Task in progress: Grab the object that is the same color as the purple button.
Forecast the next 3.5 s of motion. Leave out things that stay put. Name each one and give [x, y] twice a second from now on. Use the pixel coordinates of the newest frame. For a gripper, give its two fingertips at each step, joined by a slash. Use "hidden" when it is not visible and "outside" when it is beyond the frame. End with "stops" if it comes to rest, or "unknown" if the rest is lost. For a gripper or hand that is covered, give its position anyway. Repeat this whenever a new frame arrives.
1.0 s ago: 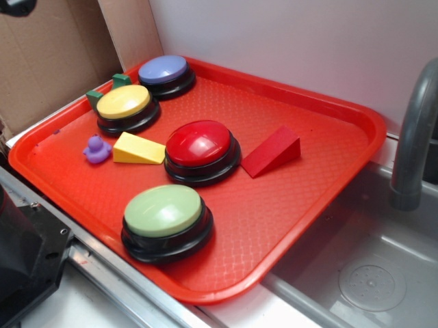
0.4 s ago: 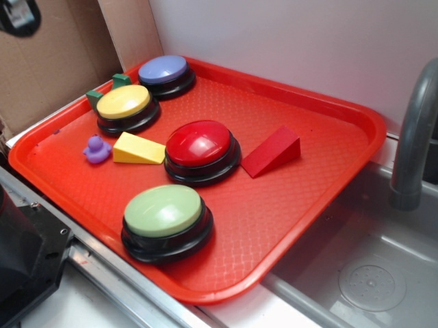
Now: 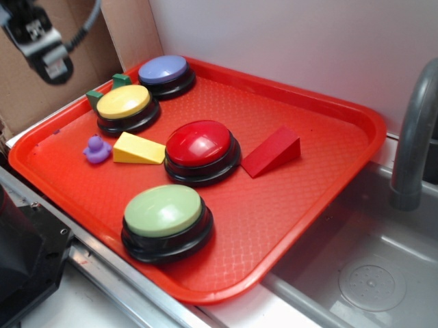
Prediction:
purple rubber duck: [97, 150] [97, 150] [97, 150] [97, 150] [98, 149] [96, 143] [86, 112] [102, 77]
robot's right gripper: [41, 53]/[67, 75] [65, 96]/[86, 121] [81, 130]/[101, 153] [88, 141]/[107, 166] [91, 144]/[108, 166] [92, 149]/[106, 164] [82, 118]/[102, 129] [106, 68]/[130, 76]

